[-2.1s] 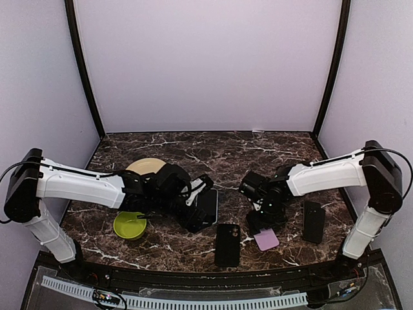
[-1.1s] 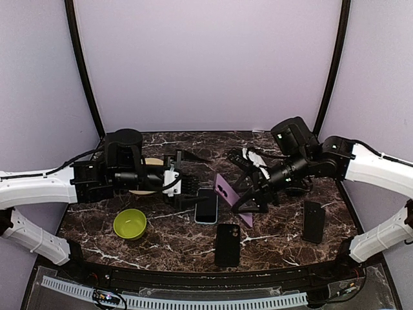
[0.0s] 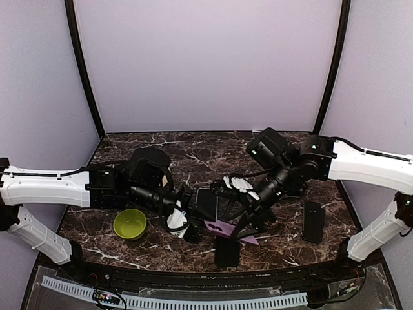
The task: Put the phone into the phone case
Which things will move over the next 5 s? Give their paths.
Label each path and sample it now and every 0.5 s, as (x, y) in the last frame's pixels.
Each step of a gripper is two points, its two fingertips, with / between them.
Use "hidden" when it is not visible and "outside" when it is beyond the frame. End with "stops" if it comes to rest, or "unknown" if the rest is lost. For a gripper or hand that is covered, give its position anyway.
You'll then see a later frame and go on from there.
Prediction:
pink phone: (231, 232) (234, 211) (231, 216) (241, 216) (252, 217) (248, 226) (240, 238) (238, 240) (241, 239) stops
black phone case: (228, 245) (228, 245) (228, 245) (228, 245) (229, 245) (232, 244) (236, 243) (237, 242) (241, 240) stops
robot's left gripper: (214, 220)/(213, 222) (216, 208)/(215, 211) (212, 212)/(212, 215) (207, 197)/(206, 220) (210, 255)/(210, 259) (227, 251)/(228, 257) (217, 247)/(218, 255) (224, 248)/(225, 257) (226, 249)/(227, 258) (230, 249)/(231, 257) (231, 249)/(231, 257)
robot's right gripper: (232, 238)/(225, 220) (229, 229)/(229, 199) (221, 214)/(223, 206) (232, 209)/(232, 207) (252, 205)/(254, 205) (245, 210)/(247, 210) (237, 226)/(239, 226) (237, 229)/(238, 229) (239, 223)/(249, 227) (258, 234)/(266, 234) (254, 244)/(254, 244)

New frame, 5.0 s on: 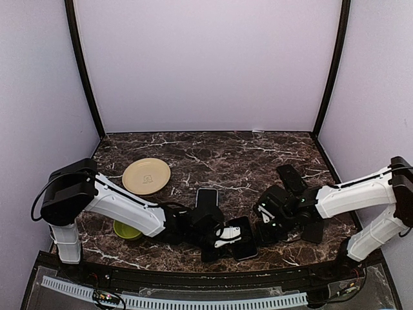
pink phone: (243, 238) (243, 238) (243, 238) (243, 238) (243, 238) (243, 238) (243, 228) (238, 217) (227, 222) (225, 224) (226, 227)
black phone case: (243, 239) (243, 239) (243, 239) (243, 239) (243, 239) (243, 239) (243, 229) (238, 218) (227, 223) (225, 225) (226, 227)
robot's left gripper: (230, 249)/(231, 257) (231, 248)/(231, 256) (230, 247)/(231, 256) (219, 231)/(221, 240) (199, 202)/(210, 216) (198, 204)/(209, 217) (210, 208)/(225, 217) (230, 204)/(236, 207) (225, 214)/(226, 216) (222, 215)/(222, 218) (223, 218)/(223, 221)
robot's right gripper: (253, 244)/(254, 244) (257, 234)/(264, 233) (253, 244)/(255, 244) (245, 243)/(260, 238) (230, 244)/(256, 235) (230, 244)/(249, 237) (233, 234)/(252, 227) (228, 222)/(247, 212) (230, 220)/(248, 200) (233, 216)/(235, 206) (231, 218)/(232, 206)

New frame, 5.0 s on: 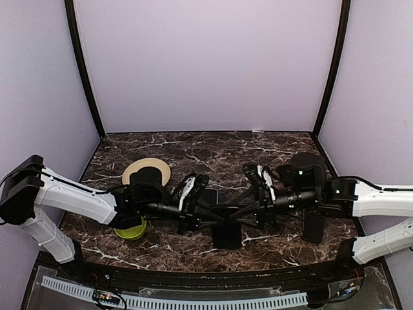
pink phone: (226, 227) (226, 223) (230, 200) (229, 197) (232, 200) (237, 205) (238, 208) stops
black phone case: (226, 227) (226, 224) (230, 200) (229, 197) (232, 200) (237, 205) (238, 208) stops
robot's left gripper: (224, 218)/(223, 221) (223, 211)/(223, 218) (224, 200)/(227, 212) (229, 207)/(229, 209) (225, 198)/(229, 212) (200, 200)/(215, 211) (197, 202)/(212, 213) stops
robot's right gripper: (231, 219)/(232, 205) (232, 214)/(232, 211) (237, 189)/(237, 187) (236, 182)/(235, 174) (237, 176)/(237, 175) (238, 187)/(240, 188) (249, 185)/(260, 185) (253, 191)/(276, 184) (272, 175)/(289, 165) (280, 170)/(284, 167) (284, 158)/(286, 157)

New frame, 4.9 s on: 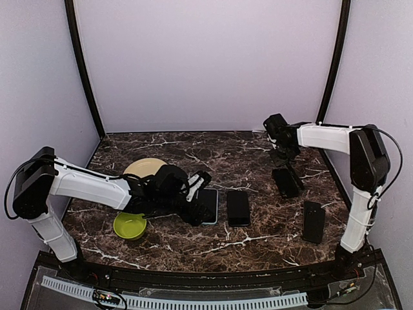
black phone case: (294, 176) (272, 180) (239, 205) (219, 185) (213, 171) (221, 195) (217, 198) (217, 198) (232, 234) (238, 251) (238, 251)
robot's left gripper: (198, 203)/(213, 215) (201, 196)/(210, 215) (207, 201)/(209, 216) (196, 183)/(197, 185) (201, 178)/(202, 187) (212, 192)/(212, 202) (206, 207)/(207, 208) (209, 193)/(210, 198) (188, 198)/(206, 209) (183, 201)/(201, 215) (184, 198)/(201, 216)
robot's right gripper: (284, 159)/(285, 157) (242, 182)/(243, 180) (211, 204)/(210, 201) (230, 197)/(233, 176) (230, 179)/(230, 177) (234, 201)/(234, 198) (227, 196)/(235, 187) (218, 189)/(219, 188) (237, 247)/(238, 247) (259, 198)/(284, 199) (305, 204)/(328, 210)

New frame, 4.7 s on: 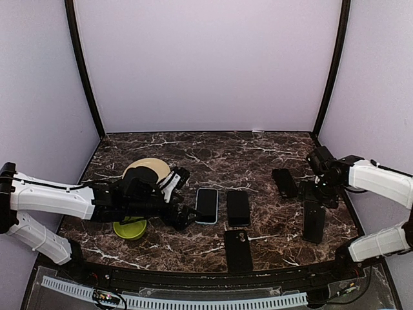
black phone: (314, 222) (313, 222) (310, 222) (300, 225) (297, 225) (282, 225) (262, 225) (245, 223) (233, 222) (226, 229) (230, 227)
robot's left gripper: (183, 200)/(201, 215) (183, 194)/(199, 214) (181, 191)/(195, 214) (182, 192)/(195, 216) (184, 194)/(194, 220) (184, 194)/(194, 220) (190, 198)/(199, 224) (218, 190)/(212, 222) (225, 206)/(214, 228) (218, 226)/(216, 229) (217, 212)/(216, 216)
robot's right gripper: (300, 198)/(324, 203) (305, 209)/(326, 215) (300, 210)/(315, 213) (287, 212)/(312, 214) (286, 228)/(307, 223) (274, 229)/(291, 222) (254, 226)/(268, 220) (239, 234)/(245, 222) (231, 234)/(230, 218) (226, 229)/(225, 219) (232, 220)/(233, 202)

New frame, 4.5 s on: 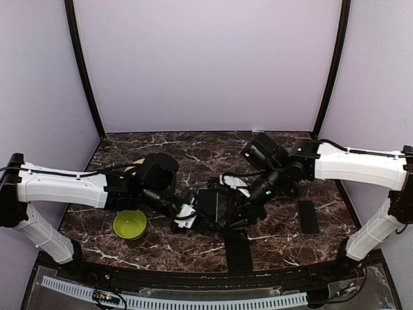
black phone: (226, 230) (230, 227) (234, 225) (240, 228) (242, 239) (239, 243) (241, 247) stops
robot's left gripper: (218, 225)/(216, 229) (217, 212)/(216, 216) (216, 210)/(215, 219) (204, 222)/(207, 238) (216, 257)/(216, 268) (225, 262)/(224, 272) (226, 262)/(226, 272) (227, 261)/(226, 270) (228, 259)/(228, 269) (229, 257)/(229, 266) (215, 231)/(218, 240)
robot's right gripper: (226, 229)/(225, 219) (232, 220)/(233, 203) (225, 224)/(226, 222) (247, 233)/(248, 233) (242, 241)/(244, 242) (239, 245)/(240, 246) (239, 248)/(240, 249) (236, 245)/(252, 247) (254, 249)/(260, 249) (255, 254)/(255, 254) (255, 254)/(255, 254)

